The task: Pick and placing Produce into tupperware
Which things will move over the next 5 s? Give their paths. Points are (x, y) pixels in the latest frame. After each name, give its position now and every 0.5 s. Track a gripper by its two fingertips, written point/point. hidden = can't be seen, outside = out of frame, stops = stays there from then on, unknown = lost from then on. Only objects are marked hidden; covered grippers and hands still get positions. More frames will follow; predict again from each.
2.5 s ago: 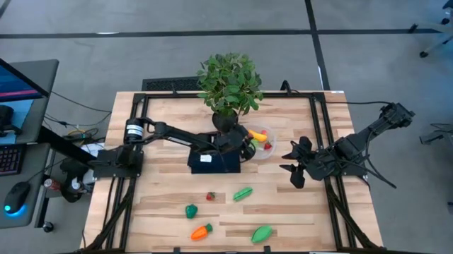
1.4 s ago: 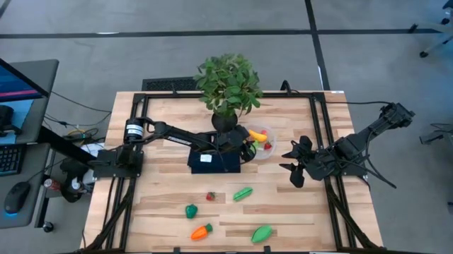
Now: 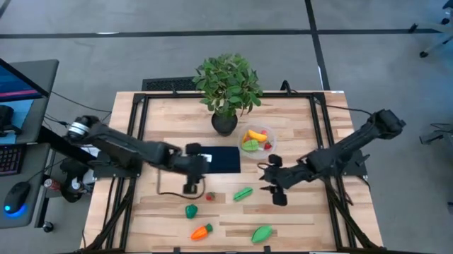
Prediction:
green toy cucumber: (243, 194) (243, 194) (243, 194) (243, 194) (243, 194) (242, 193) (242, 192) (242, 191) (242, 191) (243, 190) (251, 178)
robot's left gripper: (205, 167)/(205, 176) (183, 165)/(185, 173) (177, 164)/(179, 172) (177, 162)/(179, 170) stops
robot's right gripper: (261, 188)/(260, 180) (248, 195)/(246, 188) (243, 200)/(241, 191) (245, 199)/(243, 188) (243, 199)/(241, 189) (242, 199)/(241, 189) (242, 196)/(241, 190) (242, 197)/(241, 190) (242, 197)/(242, 190) (243, 197)/(242, 190) (247, 186)/(246, 179)

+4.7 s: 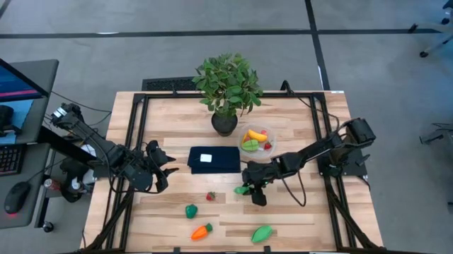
green toy cucumber: (244, 189) (256, 171) (266, 154) (265, 143) (263, 139) (258, 143) stops
robot's left gripper: (176, 160)/(179, 168) (177, 159)/(179, 168) (177, 156)/(179, 164) (177, 155)/(180, 163) (177, 154)/(180, 162) (177, 154)/(180, 162) (177, 152)/(181, 160) (189, 171)/(190, 179) (202, 188)/(202, 196) (208, 191)/(207, 199) (209, 186)/(209, 196)
robot's right gripper: (243, 194)/(242, 188) (252, 179)/(252, 172) (264, 158)/(265, 151) (263, 145)/(266, 139) (264, 140)/(267, 133) (264, 143)/(267, 137) (272, 157)/(274, 150) (279, 174)/(280, 168) (281, 179)/(282, 173) (285, 183)/(285, 177) (288, 185)/(288, 178)

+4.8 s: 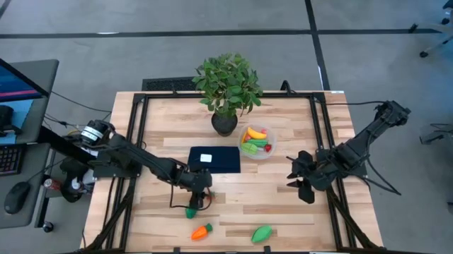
red toy strawberry: (210, 196) (210, 196) (210, 196) (210, 196) (210, 195) (215, 193) (229, 182) (242, 164) (251, 150) (259, 148) (263, 147)
robot's left gripper: (209, 186)/(209, 195) (209, 190)/(209, 200) (211, 191)/(211, 201) (212, 189)/(212, 199) (212, 190)/(212, 197) (214, 190)/(214, 197) (231, 180)/(231, 187) (243, 158)/(245, 164) (250, 147)/(252, 153) (268, 144)/(271, 150) (264, 142)/(268, 148)

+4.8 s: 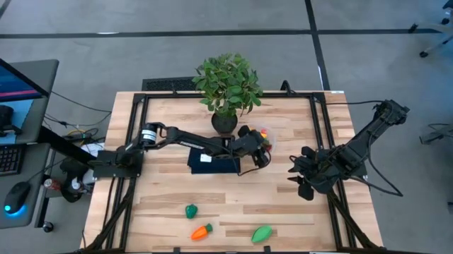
robot's left gripper: (265, 140)/(269, 146) (264, 143)/(267, 148) (264, 143)/(268, 150) (256, 167)/(255, 176) (219, 172)/(216, 181) (197, 171)/(196, 180) (183, 169)/(183, 178) (182, 167)/(183, 176) stops
robot's right gripper: (288, 178)/(289, 172) (287, 177)/(288, 171) (287, 177)/(288, 171) (290, 180)/(290, 173) (282, 188)/(282, 181) (268, 223)/(266, 216) (262, 238)/(259, 232) (263, 240)/(258, 231) (266, 241)/(258, 229) (266, 242)/(258, 230) (266, 238)/(259, 226)

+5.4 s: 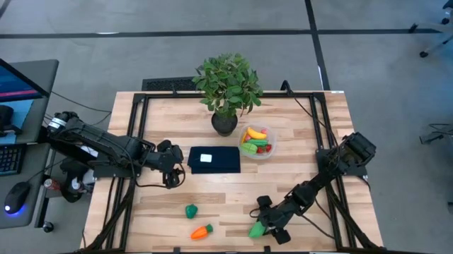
green oval toy gourd: (258, 229) (258, 229) (258, 227) (258, 227) (256, 224) (256, 217) (257, 194) (263, 169) (269, 146) (267, 141) (264, 135)
robot's left gripper: (182, 163)/(184, 172) (183, 162)/(185, 170) (183, 161)/(185, 170) (183, 161)/(185, 169) (183, 161)/(185, 169) (183, 160)/(185, 169) (183, 159)/(185, 168) (183, 158)/(186, 167) (185, 155)/(188, 164) (188, 150)/(192, 158) (189, 146)/(193, 154)
robot's right gripper: (263, 235)/(258, 223) (263, 235)/(258, 222) (262, 233)/(258, 223) (262, 233)/(258, 222) (261, 232)/(257, 222) (258, 226)/(255, 216) (258, 203)/(256, 193) (264, 174)/(264, 164) (271, 151)/(274, 142) (269, 137)/(274, 128) (264, 140)/(269, 131)

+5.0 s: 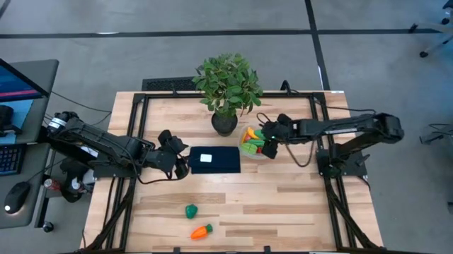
robot's left gripper: (189, 146)/(193, 154) (189, 146)/(193, 154) (189, 146)/(193, 154) (189, 145)/(193, 153) (189, 145)/(193, 153) (189, 145)/(193, 153) (189, 163)/(191, 172) (183, 182)/(184, 191) (183, 199)/(188, 205) (183, 211)/(190, 214) (183, 211)/(191, 214)
robot's right gripper: (264, 140)/(269, 131) (265, 136)/(270, 128) (263, 137)/(268, 128) (263, 138)/(268, 129) (262, 140)/(268, 129) (265, 139)/(272, 127) (280, 141)/(286, 130) (285, 154)/(288, 142) (288, 160)/(290, 147) stops

